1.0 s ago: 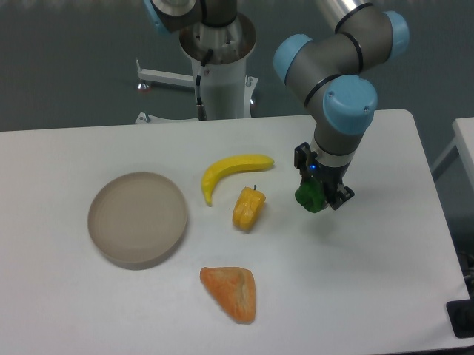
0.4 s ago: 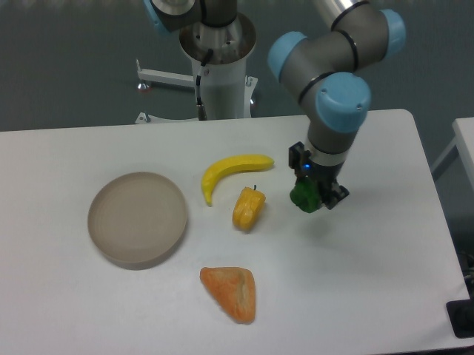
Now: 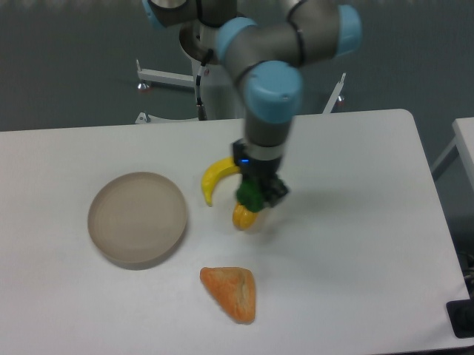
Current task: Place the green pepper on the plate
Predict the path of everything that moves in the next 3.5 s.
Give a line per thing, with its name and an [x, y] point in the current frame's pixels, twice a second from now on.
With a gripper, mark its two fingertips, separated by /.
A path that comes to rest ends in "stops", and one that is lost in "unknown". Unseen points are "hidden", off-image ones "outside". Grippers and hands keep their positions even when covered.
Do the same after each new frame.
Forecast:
green pepper: [253, 195] [166, 197] [137, 206] [133, 209] [129, 212] stops
gripper: [261, 199]/[251, 188] [167, 204]/[157, 193] [141, 221]/[120, 195] [140, 221]/[117, 192] [247, 216]/[213, 192] [313, 207]/[283, 179] [336, 204]/[309, 174] [340, 204]/[313, 175]

